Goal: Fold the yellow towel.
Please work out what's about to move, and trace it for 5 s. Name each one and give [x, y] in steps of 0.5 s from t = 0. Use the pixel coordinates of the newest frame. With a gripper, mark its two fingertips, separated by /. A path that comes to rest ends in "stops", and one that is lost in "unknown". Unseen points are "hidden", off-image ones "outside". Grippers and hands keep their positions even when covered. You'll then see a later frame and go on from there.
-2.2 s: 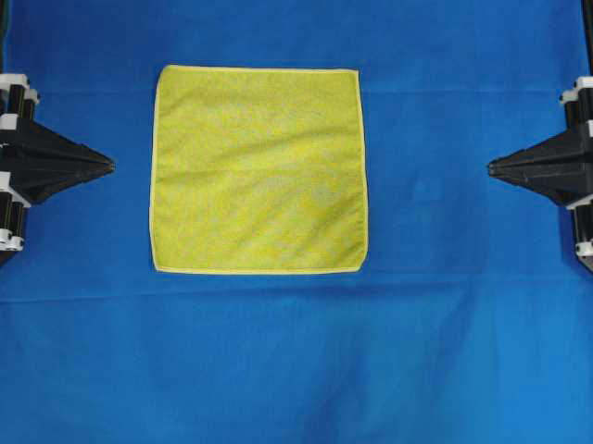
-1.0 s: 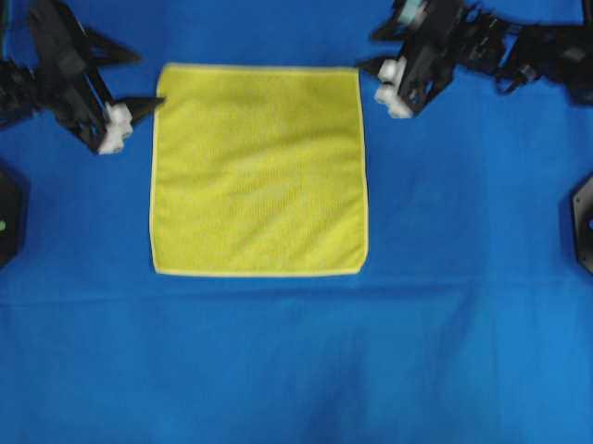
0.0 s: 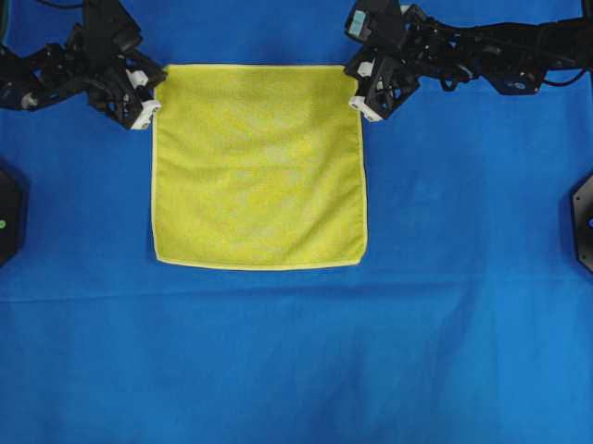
yellow towel: [258, 166] [258, 162] [258, 164] [260, 199] [258, 212] [258, 215] [260, 215] [260, 216] [260, 213] [260, 206] [261, 197]
robot's left gripper: [161, 65]/[166, 72] [160, 59]/[165, 65] [160, 68]/[164, 74] [170, 173]/[172, 180] [167, 239]/[167, 247] [168, 226]/[167, 259] [165, 202]/[165, 249] [159, 158]/[168, 200] [153, 151]/[165, 186] [151, 169]/[154, 176] [156, 157]/[158, 166]
robot's right gripper: [344, 72]/[352, 58] [345, 63]/[352, 49] [345, 73]/[352, 58] [354, 169]/[357, 152] [354, 228]/[356, 210] [350, 232]/[352, 213] [347, 242]/[352, 186] [339, 178]/[354, 129] [338, 179]/[353, 136] [340, 182]/[345, 166] [343, 165]/[348, 147]

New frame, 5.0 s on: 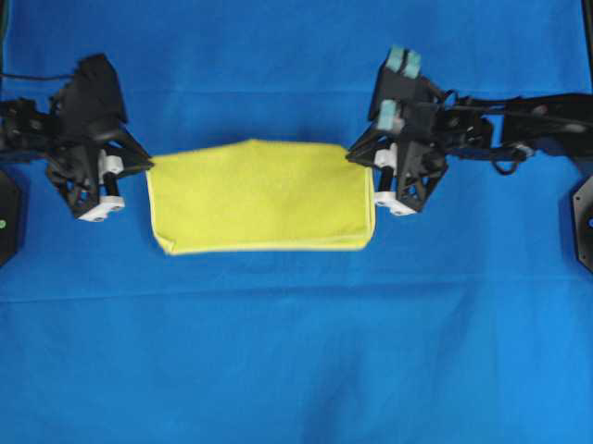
yellow towel: [261, 197] [265, 164] [300, 140] [319, 105] [358, 116] [398, 128] [384, 147] [344, 165] [339, 161] [330, 157] [327, 157]
robot's left gripper: [156, 157]/[158, 166] [146, 146]/[148, 155] [185, 197]/[185, 207] [289, 230]/[288, 241] [341, 243]/[340, 254] [423, 258]/[422, 269] [374, 266]/[373, 275] [307, 270]/[305, 279] [306, 265]/[303, 281] [306, 243]/[296, 292] [266, 214]/[257, 266]
robot's right gripper: [343, 165]/[347, 147] [358, 143]/[362, 124] [369, 69]/[378, 52] [341, 5]/outside outside [408, 18]/[418, 2] [371, 42]/[380, 26] [318, 56]/[326, 40] [316, 60]/[328, 37] [312, 69]/[336, 22] [361, 69]/[388, 19]

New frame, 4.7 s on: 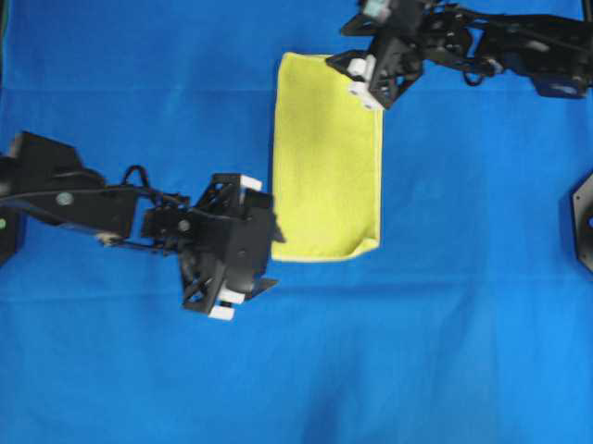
yellow towel: [327, 157] [327, 157] [327, 157] [327, 157] [327, 157] [327, 157] [328, 154] [328, 152] [330, 145] [330, 159] [329, 185]
robot's left gripper: [291, 239]/[281, 289] [244, 184]/[238, 239] [170, 143]/[169, 197] [170, 143]/[170, 197] [226, 86]/[237, 134] [276, 47]/[294, 83] [281, 38]/[300, 69] [289, 51]/[292, 57] [296, 39]/[299, 46] [292, 68]/[295, 75] [285, 163]/[286, 171]
robot's right gripper: [322, 66]/[347, 18] [390, 88]/[415, 36] [438, 120]/[459, 67] [434, 121]/[455, 68] [399, 74]/[429, 29] [359, 75]/[387, 36] [364, 72]/[391, 37] [370, 66]/[379, 52] [371, 49]/[381, 35] [374, 72]/[383, 58] [370, 157]/[375, 139]

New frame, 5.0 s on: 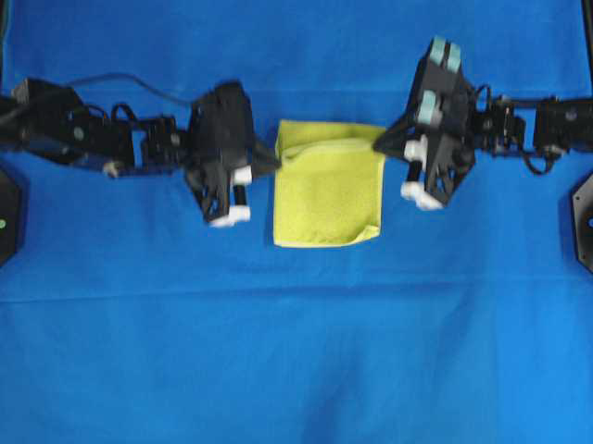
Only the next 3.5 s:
yellow towel: [329, 184] [328, 193] stops
robot's left gripper: [286, 158]/[287, 166] [282, 223]/[282, 232] [289, 231]/[289, 239] [280, 205]/[277, 256] [228, 187]/[224, 238] [128, 165]/[121, 222] [91, 173]/[83, 225] [91, 173]/[83, 225]
robot's right gripper: [370, 153]/[375, 136] [368, 213]/[371, 195] [363, 221]/[366, 203] [360, 244]/[367, 196] [402, 227]/[406, 171] [487, 199]/[488, 139] [501, 195]/[505, 141] [497, 197]/[501, 144]

